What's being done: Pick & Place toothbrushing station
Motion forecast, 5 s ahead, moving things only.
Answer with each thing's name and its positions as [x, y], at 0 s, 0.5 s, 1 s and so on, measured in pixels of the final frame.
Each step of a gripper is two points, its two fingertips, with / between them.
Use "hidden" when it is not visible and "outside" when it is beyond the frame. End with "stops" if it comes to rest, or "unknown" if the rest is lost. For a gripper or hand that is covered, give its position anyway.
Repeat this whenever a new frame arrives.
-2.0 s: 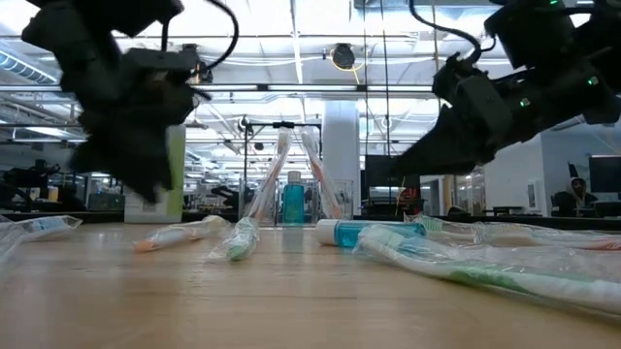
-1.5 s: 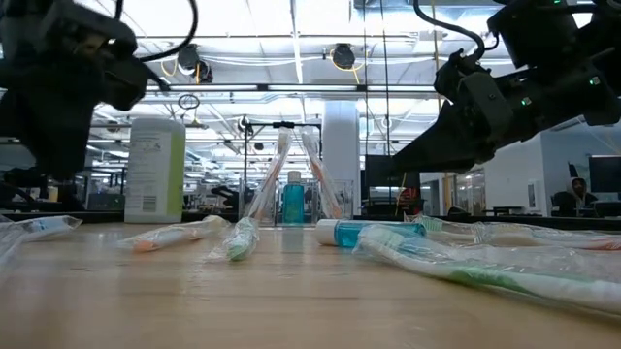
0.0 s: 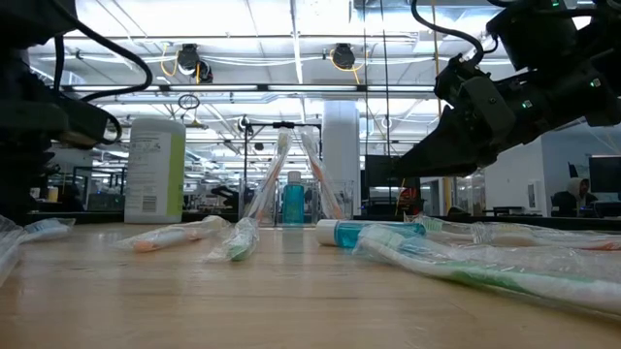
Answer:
wrapped blue toothbrush: [26, 233] [36, 233] [45, 234] [61, 228] [133, 180] [248, 93] [255, 121] [263, 150] [269, 173] stops
wrapped green toothbrush: [468, 231] [468, 231] [468, 231] [468, 231] [468, 231] [468, 231] [468, 231] [468, 231] [468, 231] [468, 231] [431, 173]
robot's left gripper: [3, 249]/[7, 249] [64, 216]/[68, 214] [66, 226]/[74, 216] [68, 250]/[71, 250] [223, 137]/[223, 137] [268, 58]/[268, 58] [281, 126]/[283, 125] [270, 147]/[277, 147] [259, 100]/[271, 98] [257, 104]/[268, 101] [250, 61]/[260, 56]
robot's right gripper: [397, 165]/[399, 171] [397, 165]/[398, 170] [397, 166]/[398, 170] [397, 166]/[398, 170] [394, 163]/[395, 167] [392, 164]/[394, 168] [394, 166]/[395, 170] [395, 168]/[396, 173] [444, 201]/[440, 198] [463, 235]/[460, 233] [428, 216]/[428, 216]

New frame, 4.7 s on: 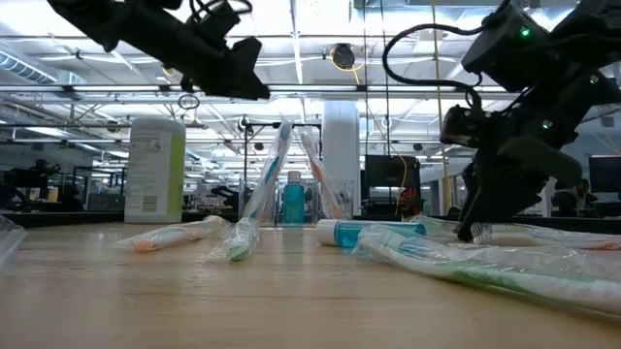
wrapped green toothbrush: [468, 231] [407, 134] [373, 111] [357, 136] [341, 162] [335, 174] stops
wrapped orange toothbrush: [178, 235] [178, 235] [178, 235] [178, 235] [178, 235] [178, 235] [178, 235] [178, 235] [180, 235] [203, 200] [230, 157]
robot's left gripper: [258, 96]/[269, 94] [245, 45]/[254, 39] [245, 43]/[253, 37] [245, 44]/[253, 37] [242, 55]/[250, 49] [240, 61]/[249, 54] [235, 89]/[241, 78] [202, 164]/[212, 153] [195, 233]/[211, 226] [195, 238]/[197, 237] [230, 110]/[230, 110]
robot's right gripper: [472, 246]/[468, 243] [365, 130]/[365, 131] [339, 58]/[339, 58] [315, 110]/[316, 110] [322, 133]/[322, 134] [331, 153]/[332, 153] [327, 152]/[335, 153] [325, 131]/[338, 127] [337, 131]/[348, 127] [337, 127]/[347, 123] [336, 126]/[347, 124]

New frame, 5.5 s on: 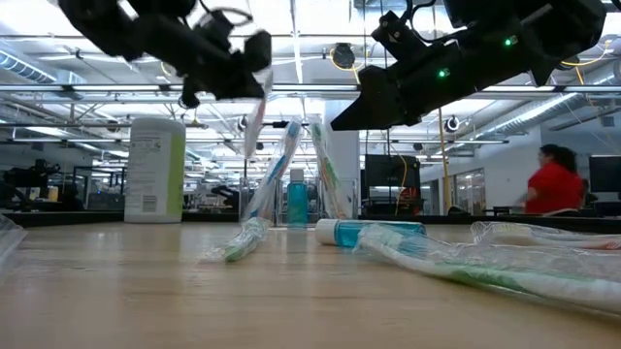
wrapped orange toothbrush: [258, 113] [265, 168] stops
wrapped orange toothbrush: [556, 238] [556, 238] [556, 238] [556, 238] [557, 239] [559, 240] [550, 238] [456, 156] [346, 54] [321, 103] [336, 159]
robot's left gripper: [263, 93]/[264, 92] [273, 139]/[275, 138] [264, 158]/[268, 157] [262, 136]/[273, 133] [255, 108]/[267, 104] [256, 110]/[268, 105] [251, 112]/[261, 109] [225, 59]/[234, 53] [229, 66]/[237, 59] stops
robot's right gripper: [336, 126]/[347, 125] [341, 136]/[352, 133] [346, 156]/[354, 156] [396, 133]/[395, 137] [585, 193]/[563, 197] [584, 251]/[562, 244] [545, 246]/[541, 244] [424, 139]/[424, 139] [330, 11]/[330, 12] [313, 77]/[314, 77] [329, 135]/[331, 135]

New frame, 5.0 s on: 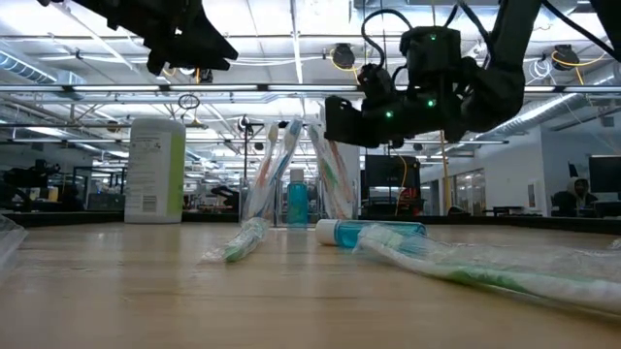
wrapped green toothbrush: [330, 174] [342, 174] stops
wrapped orange toothbrush: [336, 159] [349, 171] stops
wrapped green toothbrush: [244, 241] [244, 241] [244, 241] [244, 241] [244, 241] [243, 241] [247, 240] [250, 239] [250, 239] [249, 236] [252, 223]
clear plastic organizer: [299, 204] [310, 204] stops
wrapped orange toothbrush: [275, 176] [285, 175] stops
wrapped orange toothbrush: [328, 176] [340, 176] stops
robot's left gripper: [231, 65]/[238, 55] [229, 69]/[236, 60] [229, 69]/[236, 59] [231, 69]/[237, 57] [232, 139]/[241, 126] [247, 222]/[263, 204] [249, 241]/[256, 235] [267, 186]/[267, 185] [248, 211]/[263, 195] [257, 242]/[277, 225] [269, 234]/[270, 233]
robot's right gripper: [329, 135]/[331, 135] [345, 150]/[346, 150] [347, 158]/[352, 159] [343, 137]/[358, 135] [338, 146]/[343, 148] [344, 150]/[345, 152] [343, 148]/[345, 151] [343, 147]/[344, 150] [346, 152]/[347, 155] stops

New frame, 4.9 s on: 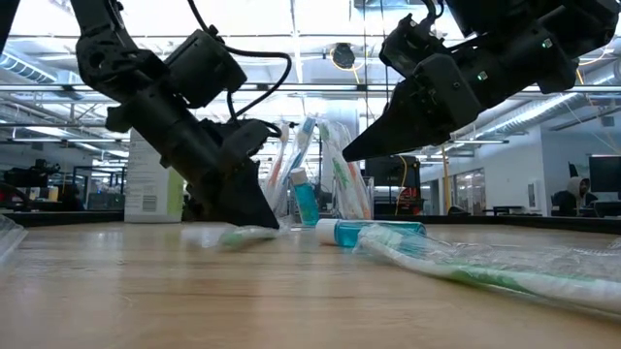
wrapped green toothbrush: [249, 234] [262, 179] [274, 124] [278, 126] [275, 166] stops
wrapped blue toothbrush: [618, 244] [618, 244] [618, 244] [618, 244] [618, 244] [618, 244] [618, 244] [618, 244] [612, 224] [538, 162] [402, 105]
robot's left gripper: [267, 235]/[272, 232] [280, 190]/[280, 190] [268, 66]/[268, 66] [276, 117]/[277, 117] [274, 142]/[275, 143] [258, 82]/[268, 78] [244, 86]/[254, 81] stops
robot's right gripper: [347, 155]/[348, 157] [347, 155]/[348, 157] [347, 154]/[348, 157] [347, 154]/[348, 157] [342, 146]/[344, 150] [383, 109]/[381, 120] outside/[607, 141] outside outside [566, 141]/[565, 142] [370, 50]/[371, 50]

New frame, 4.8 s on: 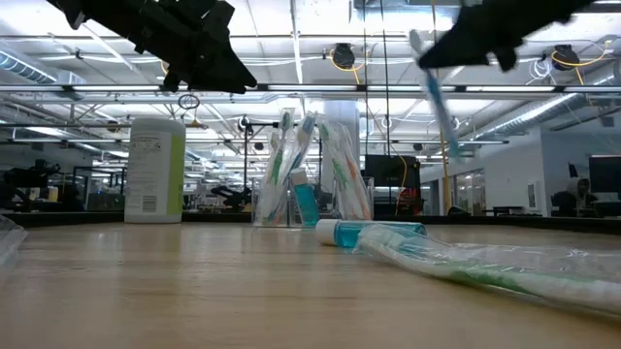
wrapped blue toothbrush: [436, 97] [352, 116] [347, 150] [346, 165] stops
wrapped green toothbrush: [7, 244] [7, 244] [7, 244] [7, 244] [7, 244] [7, 244] [7, 244] [31, 253] [55, 261] [123, 153] [240, 31]
robot's left gripper: [246, 89]/[256, 83] [247, 90]/[256, 83] [247, 90]/[256, 83] [250, 103]/[260, 94] [252, 102]/[261, 92] [251, 81]/[247, 61] [239, 85]/[225, 57] [104, 153]/[17, 119] outside [198, 95]/[196, 94] outside
robot's right gripper: [419, 64]/[419, 65] [345, 89]/[346, 89] [338, 145]/[339, 145] [341, 148]/[345, 149] [347, 139]/[357, 141] [363, 133]/[367, 142] [387, 122]/[382, 131] [393, 132]/[387, 139] stops

